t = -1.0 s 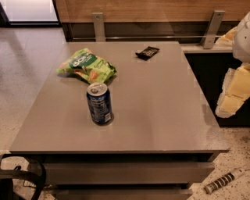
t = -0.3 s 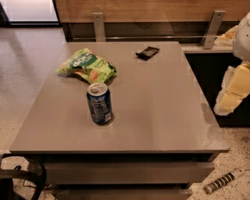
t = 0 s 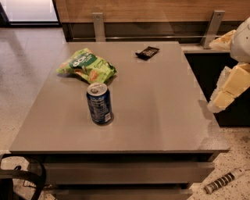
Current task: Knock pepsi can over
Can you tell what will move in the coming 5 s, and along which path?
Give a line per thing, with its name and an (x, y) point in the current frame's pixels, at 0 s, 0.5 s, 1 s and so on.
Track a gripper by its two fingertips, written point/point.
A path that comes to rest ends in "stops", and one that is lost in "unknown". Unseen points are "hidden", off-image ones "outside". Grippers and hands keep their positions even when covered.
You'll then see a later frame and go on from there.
white gripper with yellow fingers: (211, 109)/(211, 45) (187, 113)/(191, 54) (168, 120)/(173, 62) (158, 119)/(165, 63) (141, 117)/(148, 66) (126, 121)/(134, 71) (112, 126)/(120, 75) (105, 129)/(113, 75) (100, 130)/(109, 77) (97, 126)/(106, 81) (92, 112)/(99, 89)

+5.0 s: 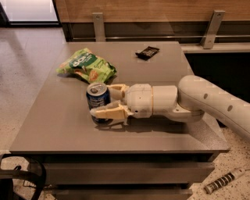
blue pepsi can: (99, 103) (98, 104) (98, 104) (102, 98) (108, 91) (111, 90) (113, 91) (114, 94) (114, 96) (113, 99) (112, 101)
white gripper with yellow fingers: (92, 112)/(99, 89) (91, 113)/(98, 90) (90, 114)/(97, 90) (95, 108)/(101, 85) (100, 101)/(105, 79) (102, 101)/(107, 80) (104, 103)/(109, 82) (106, 105)/(110, 84) (107, 107)/(111, 87) (107, 111)/(111, 90) (107, 113)/(110, 93)

